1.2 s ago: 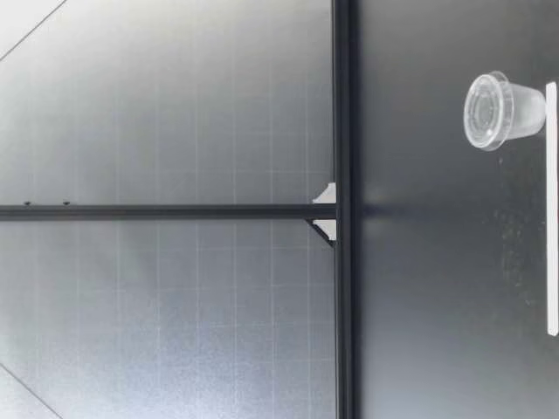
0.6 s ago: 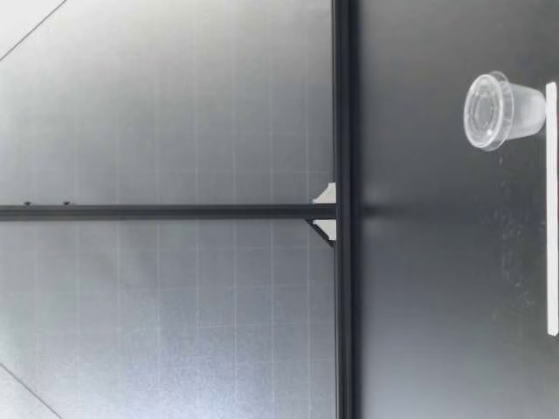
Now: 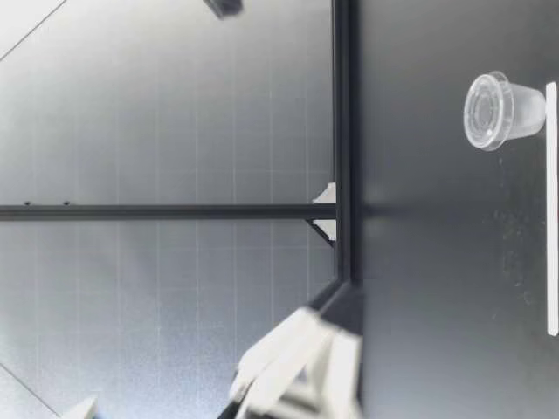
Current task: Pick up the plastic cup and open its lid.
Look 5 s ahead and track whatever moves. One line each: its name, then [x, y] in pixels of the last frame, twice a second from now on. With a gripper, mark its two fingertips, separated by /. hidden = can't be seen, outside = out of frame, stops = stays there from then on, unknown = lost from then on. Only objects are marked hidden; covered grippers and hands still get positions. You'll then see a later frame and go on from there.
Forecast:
clear plastic cup with lid: [504, 111] [504, 111] [504, 111] [504, 111] [504, 114] [505, 123] [497, 134] [425, 164] [229, 222] [199, 218] [194, 215]
robot's left gripper: [340, 291]/[360, 301] [445, 212]/[492, 211] [477, 178]/[529, 170] [485, 157]/[537, 145] [500, 141]/[554, 127] [493, 130]/[547, 114] [507, 129]/[538, 120] [409, 171]/[426, 165] [241, 227]/[234, 227] [214, 221]/[201, 222] [209, 218]/[195, 219]
robot's right gripper: [222, 9]/[222, 9] [343, 82]/[343, 82] [393, 88]/[393, 88] [427, 82]/[427, 82] [465, 76]/[465, 76] [489, 89]/[489, 89] [482, 90]/[482, 90] [211, 105]/[211, 105] [109, 80]/[76, 95] [209, 117]/[122, 130] [213, 158]/[127, 163]

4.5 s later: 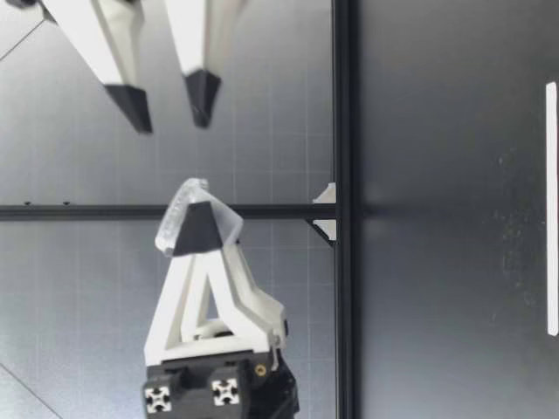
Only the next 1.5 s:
clear plastic cup with lid: [199, 218] [194, 215] [202, 212] [208, 210]
robot's left gripper: [214, 221]/[201, 222] [209, 218]/[195, 219] [212, 217]/[198, 218] [235, 216]/[224, 217]
robot's right gripper: [209, 117]/[122, 130] [213, 158]/[127, 163] [208, 171]/[122, 175] [130, 128]/[53, 119]

